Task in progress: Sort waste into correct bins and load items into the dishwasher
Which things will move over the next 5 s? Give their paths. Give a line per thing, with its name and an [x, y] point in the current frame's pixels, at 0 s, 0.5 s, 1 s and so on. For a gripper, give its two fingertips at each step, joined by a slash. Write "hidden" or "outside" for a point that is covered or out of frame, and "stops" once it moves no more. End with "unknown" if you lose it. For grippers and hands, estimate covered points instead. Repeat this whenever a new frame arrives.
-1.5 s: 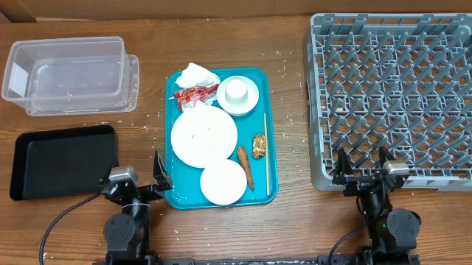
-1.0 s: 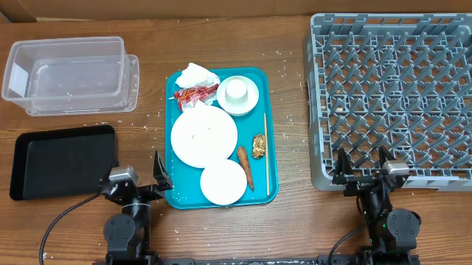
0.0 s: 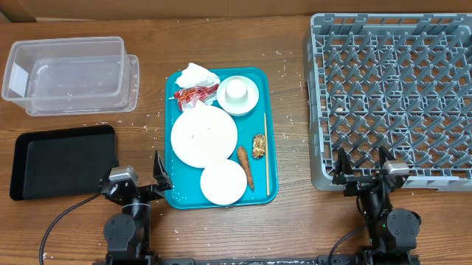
robot's left gripper: [117, 160]/[156, 152] [117, 160]/[156, 152] [117, 160]/[156, 152] [124, 158]/[161, 152] [138, 145]/[174, 151] [136, 83]/[178, 89] [162, 44]/[198, 46] [188, 63]/[221, 70] [189, 78]/[217, 82] [192, 79]/[219, 82] [182, 68]/[209, 67]

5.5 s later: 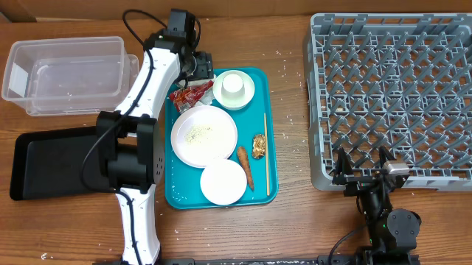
crumpled white napkin: [196, 76] [196, 76] [197, 64] [164, 35] [100, 52] [75, 77] [79, 86] stops
crumpled white napkin: [198, 87] [198, 87] [197, 85] [197, 84] [197, 84] [197, 84] [197, 84] [197, 84] [197, 84] [194, 84] [188, 60]
robot's left gripper: [185, 76]/[209, 72] [195, 76]/[200, 75] [196, 62]/[196, 62] [152, 23]/[152, 23] [70, 33]/[71, 33] [45, 51]/[68, 36] [98, 43]/[124, 30] [170, 56]/[195, 53] [179, 82]/[199, 78] [188, 85]/[188, 85] [183, 41]/[183, 41]

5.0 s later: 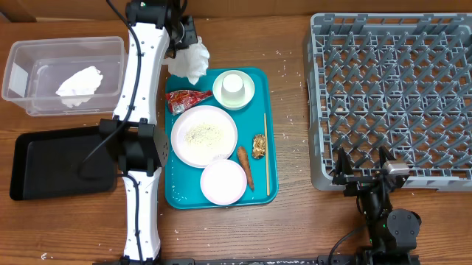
crumpled white napkin: [188, 60] [156, 69] [123, 77] [104, 82] stops
red snack wrapper: [186, 99] [186, 99] [186, 99] [186, 99] [186, 98] [186, 95] [179, 58] [147, 36] [83, 71] stops
robot's left gripper: [183, 41]/[183, 41] [110, 14]/[110, 14] [67, 50]/[101, 31] [144, 66]/[177, 58] [162, 83]/[190, 92] [174, 85]/[189, 93] [180, 78]/[180, 78] [114, 23]/[114, 23] [58, 65]/[89, 44] [146, 71]/[172, 55] [184, 76]/[219, 70]

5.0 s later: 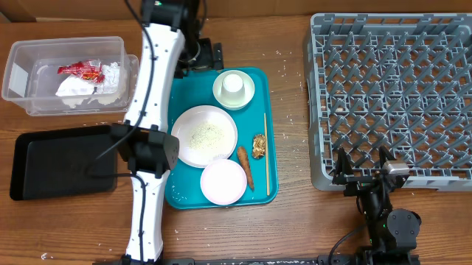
robot's left gripper: [184, 76]/[219, 70] [184, 80]/[221, 75] [158, 112]/[194, 106] [154, 116]/[185, 111] [166, 124]/[193, 122] [170, 126]/[190, 124] [159, 120]/[181, 118] [176, 115]/[195, 114] [176, 116]/[196, 115] [177, 102]/[197, 101] [200, 78]/[219, 75]

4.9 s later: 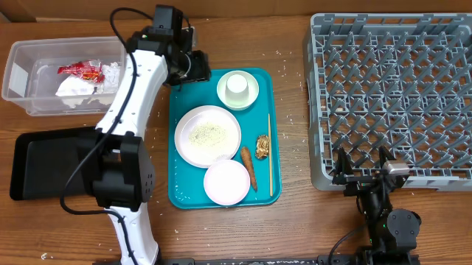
robot's left gripper: [193, 77]/[212, 74] [221, 85]/[240, 85] [220, 73]/[245, 73] [218, 78]/[246, 79] [210, 104]/[237, 104] [226, 103]/[253, 104] [216, 71]/[243, 72] [214, 68]/[243, 68] [213, 76]/[243, 75] [184, 106]/[210, 103] [180, 118]/[203, 114]

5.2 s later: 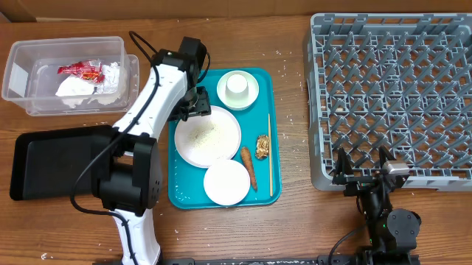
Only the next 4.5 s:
large white plate with crumbs: [208, 136] [208, 136] [208, 136] [208, 136] [208, 136] [207, 136] [206, 137] [203, 137] [197, 135] [191, 132]
robot's left gripper: [179, 116]/[201, 113] [187, 123]/[208, 119] [222, 131]/[241, 130] [227, 128]/[246, 127] [234, 136]/[252, 136] [231, 134]/[246, 134] [229, 140]/[242, 140] [232, 140]/[235, 140] [228, 140]/[228, 140] [223, 129]/[223, 129]

